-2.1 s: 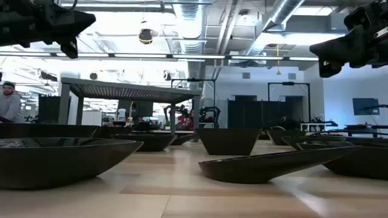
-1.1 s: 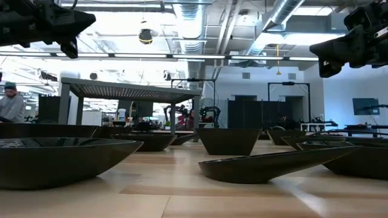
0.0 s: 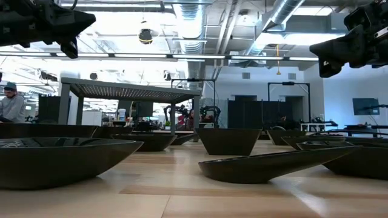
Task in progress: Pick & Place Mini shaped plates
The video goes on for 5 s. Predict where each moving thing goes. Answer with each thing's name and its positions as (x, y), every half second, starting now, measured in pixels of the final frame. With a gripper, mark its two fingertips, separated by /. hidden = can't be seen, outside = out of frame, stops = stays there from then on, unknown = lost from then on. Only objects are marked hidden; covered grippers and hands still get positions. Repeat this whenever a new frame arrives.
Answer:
robot's left gripper: (95, 18)/(95, 18) (95, 18)/(95, 18) (95, 18)/(95, 18) (95, 18)/(95, 18) (95, 18)/(95, 18) (95, 18)/(95, 18) (95, 18)/(95, 18) (95, 16)/(94, 15) (99, 30)/(98, 30) (127, 18)/(126, 13) (171, 29)/(172, 24)
robot's right gripper: (309, 51)/(309, 51) (309, 51)/(309, 51) (309, 51)/(309, 51) (309, 51)/(309, 51) (309, 51)/(309, 51) (309, 51)/(309, 51) (309, 52)/(309, 52) (306, 55)/(305, 55) (305, 50)/(305, 50) (307, 50)/(306, 50) (305, 31)/(304, 32)

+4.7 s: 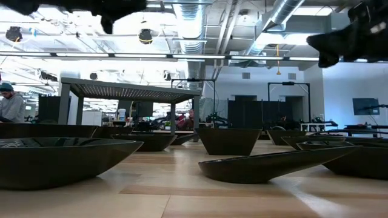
mini black teardrop plate: (181, 139) (181, 139) (181, 139) (181, 139) (180, 139) (163, 67) (137, 37) (104, 67) hidden hidden hidden
robot's left gripper: (149, 8)/(149, 3) (178, 70)/(180, 67) (182, 116)/(186, 114) (176, 140)/(179, 140) (176, 143)/(176, 143) (188, 34)/(188, 34) (114, 47)/(114, 47) (92, 76)/(92, 76) (92, 80)/(92, 80) (98, 77)/(102, 77) (143, 35)/(144, 27)
robot's right gripper: (304, 42)/(304, 43) (308, 27)/(307, 28) (286, 43)/(282, 50) (277, 54)/(274, 61) (277, 54)/(274, 61) (277, 54)/(274, 61) (277, 54)/(274, 61) (277, 55)/(274, 61) (277, 55)/(274, 61) (275, 56)/(272, 62) (273, 55)/(271, 61)

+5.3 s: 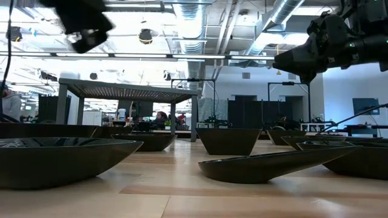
mini black teardrop plate: hidden hidden hidden hidden hidden hidden hidden (99, 53) (91, 63) (90, 71) (89, 79)
robot's left gripper: (107, 28)/(101, 12) outside outside outside outside outside (131, 34)/(131, 34) (118, 41)/(118, 41) (91, 67)/(91, 67) (91, 74)/(91, 74) (92, 80)/(94, 80)
robot's right gripper: (274, 60)/(272, 66) (274, 58)/(272, 64) (274, 57)/(272, 63) (274, 58)/(272, 64) (274, 59)/(272, 64) (274, 58)/(272, 64) (273, 44)/(271, 51) (273, 54)/(271, 60) (275, 55)/(273, 61) (275, 46)/(272, 53) (274, 43)/(272, 50)

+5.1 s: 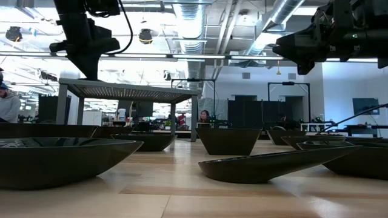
mini black teardrop plate: (370, 144) (370, 144) (370, 144) (370, 144) (370, 144) (369, 144) (369, 144) (315, 125) (262, 106) (235, 93) (230, 89)
robot's left gripper: (92, 80)/(94, 80) (126, 53)/(130, 50) (180, 26)/(181, 20) (183, 35)/(185, 29) (183, 35)/(185, 29) (183, 34)/(184, 27) (183, 33)/(184, 27) (183, 33)/(184, 26) (203, 38)/(204, 32) (218, 79)/(220, 76) (218, 82)/(219, 81)
robot's right gripper: (275, 43)/(272, 50) (275, 41)/(272, 48) (267, 53)/(262, 58) (331, 96)/(333, 96) (348, 127)/(354, 123) (360, 148)/(364, 141) (362, 144)/(362, 143) (322, 106)/(322, 106) (250, 81)/(250, 81) (241, 91)/(241, 91) (238, 85)/(238, 85)

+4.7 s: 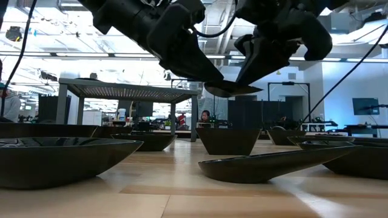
mini black teardrop plate: (231, 89) (230, 88) (225, 82) (219, 75) (212, 56) (133, 27) (96, 50) (88, 65) (86, 72) (86, 76) (87, 79)
robot's left gripper: (218, 82)/(220, 80) (219, 82)/(219, 81) (220, 80)/(220, 79) (219, 79)/(219, 79) (212, 50)/(212, 49) (133, 25)/(134, 25) (93, 51)/(94, 51) (93, 66)/(94, 67) (93, 71)/(93, 71) (93, 74)/(97, 76) (136, 61)/(140, 59)
robot's right gripper: (238, 85)/(238, 85) (236, 83)/(236, 83) (233, 68)/(232, 68) (234, 60)/(229, 62) (261, 0)/(256, 3) (276, 27)/(273, 29) (277, 33)/(275, 36) (276, 32)/(274, 35) (276, 31)/(274, 34) (276, 30)/(273, 33) (273, 23)/(271, 26)

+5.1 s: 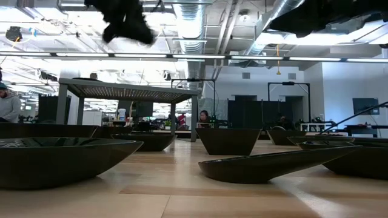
mini black teardrop plate: (274, 165) (274, 165) (274, 165) (274, 165) (274, 165) (272, 163) (216, 80) (139, 45) (105, 44) (85, 65) (84, 70)
robot's left gripper: (153, 44)/(156, 40) (168, 25)/(168, 16) (222, 39)/(219, 27) (243, 110)/(231, 101) (232, 160)/(219, 165) (228, 163)/(224, 165) (212, 59)/(212, 58) (118, 32)/(118, 32) (107, 39)/(107, 39) (85, 68)/(85, 68) (90, 71)/(90, 71)
robot's right gripper: (272, 25)/(270, 28) (262, 9)/(256, 16) (256, 14)/(250, 21) (255, 16)/(249, 23) (258, 8)/(251, 17) (258, 9)/(251, 17) (258, 9)/(251, 17) (259, 13)/(253, 21) (260, 16)/(254, 24) stops

